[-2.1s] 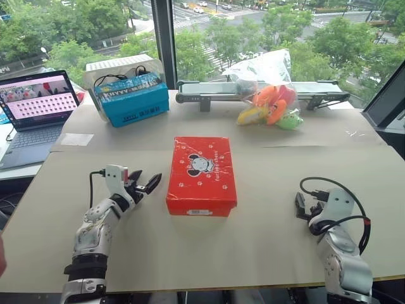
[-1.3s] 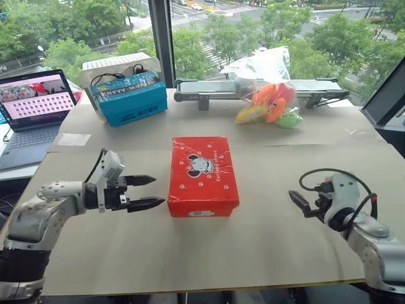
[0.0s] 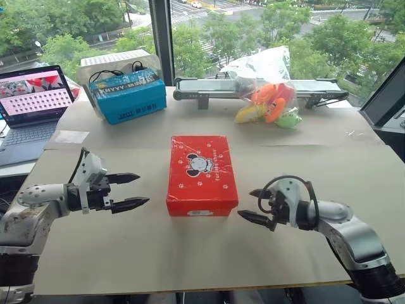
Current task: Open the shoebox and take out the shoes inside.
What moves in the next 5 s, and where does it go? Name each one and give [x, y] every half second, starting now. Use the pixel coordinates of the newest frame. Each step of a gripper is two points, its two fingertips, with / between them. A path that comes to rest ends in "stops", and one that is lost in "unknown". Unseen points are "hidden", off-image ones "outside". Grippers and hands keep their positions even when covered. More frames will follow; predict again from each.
red shoebox: [202, 177] [202, 177] [199, 174] [196, 171] [192, 168] [170, 172] [165, 166] [135, 153] [132, 164] [146, 176] [149, 175]
brown shoe: hidden hidden hidden hidden hidden [189, 181] [181, 175] [178, 176] stops
brown shoe: hidden hidden hidden hidden hidden hidden [155, 177] [148, 174] [145, 175] [147, 175] [149, 174]
left gripper: [140, 177]/[150, 199] [143, 177]/[153, 199] [136, 175]/[146, 198] [126, 174]/[137, 197] [116, 172]/[128, 196] [102, 175]/[115, 199] [99, 174]/[113, 198] [96, 172]/[115, 195] [73, 177]/[94, 201] [91, 172]/[109, 195] [127, 157]/[138, 180]
right gripper: [237, 212]/[249, 193] [249, 206]/[249, 205] [237, 194]/[237, 193] [225, 180]/[226, 179] [213, 167]/[214, 165] [177, 168]/[178, 166] [170, 141]/[170, 139] [116, 136]/[116, 134] [129, 140]/[130, 138] [159, 141]/[160, 139] [204, 154]/[207, 147]

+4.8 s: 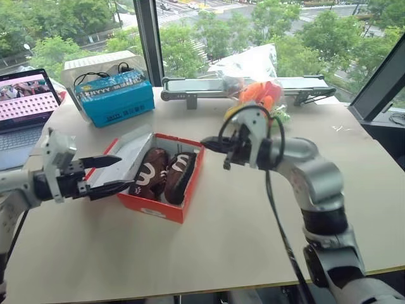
brown shoe: [180, 177] [176, 177] [174, 177] [172, 177] [171, 177] [171, 177] [171, 177] [171, 177] [171, 179] [170, 164] [169, 149]
left gripper: [122, 159]/[135, 182] [135, 155]/[144, 178] [137, 159]/[146, 181] [139, 163]/[148, 185] [140, 164]/[150, 186] [139, 165]/[148, 187] [138, 165]/[148, 188] [140, 165]/[149, 187] [140, 164]/[149, 186] [142, 163]/[151, 185] [143, 162]/[153, 184]
right gripper: [200, 143]/[201, 141] [209, 170]/[217, 155] [192, 173]/[193, 158] [176, 176]/[169, 161] [171, 179]/[158, 164] [171, 186]/[151, 169] [171, 189]/[149, 172] [168, 188]/[145, 170] [168, 191]/[153, 184] [166, 175]/[155, 167] [164, 159]/[157, 151]

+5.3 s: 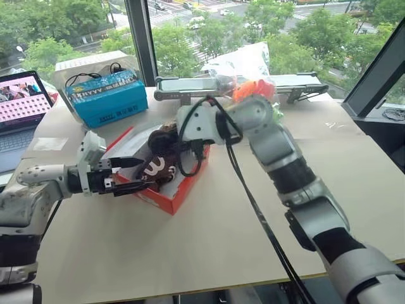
brown shoe: [168, 141] [240, 145] [320, 152] [331, 161] [316, 163] [295, 162] [302, 157] [305, 157] [307, 157] [306, 156] [303, 156]
brown shoe: [156, 168] [155, 167] [156, 166] [154, 166] [151, 167] [150, 168] [155, 167] [155, 167] [154, 167] [151, 167] [147, 168]
left gripper: [144, 161]/[154, 183] [149, 159]/[158, 182] [152, 159]/[160, 181] [153, 157]/[161, 179] [153, 155]/[161, 178] [153, 155]/[161, 178] [153, 156]/[161, 178] [138, 158]/[147, 180] [121, 161]/[130, 183] [119, 161]/[130, 183] [123, 161]/[135, 182]
right gripper: [163, 149]/[159, 141] [231, 150]/[232, 143] [306, 153]/[312, 148] [316, 158]/[323, 153] [301, 158]/[309, 153] [270, 158]/[282, 152] [243, 158]/[270, 148] [212, 157]/[226, 143] [175, 158]/[170, 139] [156, 173]/[143, 155] [144, 186]/[126, 174]

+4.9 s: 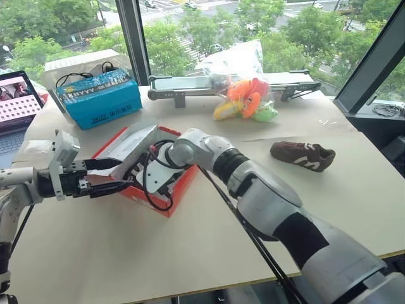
red shoebox: [149, 167] [149, 167] [149, 167] [152, 166] [160, 163] [168, 161] [172, 160] [171, 160] [168, 160] stops
brown shoe: [147, 168] [147, 169] [148, 169] [157, 157] [178, 124] [199, 91] [272, 129] [311, 171] [310, 175] [305, 171] [304, 171]
left gripper: [122, 162]/[134, 183] [125, 161]/[136, 182] [127, 159]/[137, 181] [132, 159]/[141, 180] [138, 158]/[147, 178] [144, 157]/[153, 177] [149, 158]/[157, 178] [151, 159]/[160, 179] [153, 159]/[161, 180] stops
right gripper: [144, 187]/[127, 174] [144, 184]/[129, 174] [143, 181]/[134, 174] [152, 166]/[145, 160] [174, 132]/[169, 125] [197, 97]/[194, 90] [270, 132]/[267, 125] [304, 166]/[302, 159] [300, 167]/[299, 159] [296, 161]/[298, 150] [295, 155]/[304, 140]

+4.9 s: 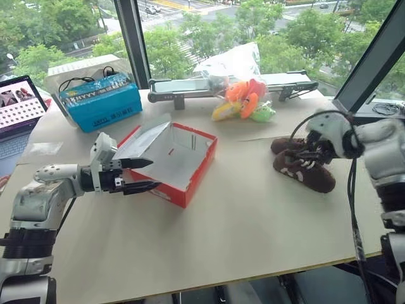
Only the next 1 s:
left gripper: [154, 162]/[162, 182] [150, 164]/[163, 183] [75, 158]/[105, 162]
right gripper: [295, 156]/[302, 141] [296, 151]/[309, 137] [297, 161]/[313, 142]

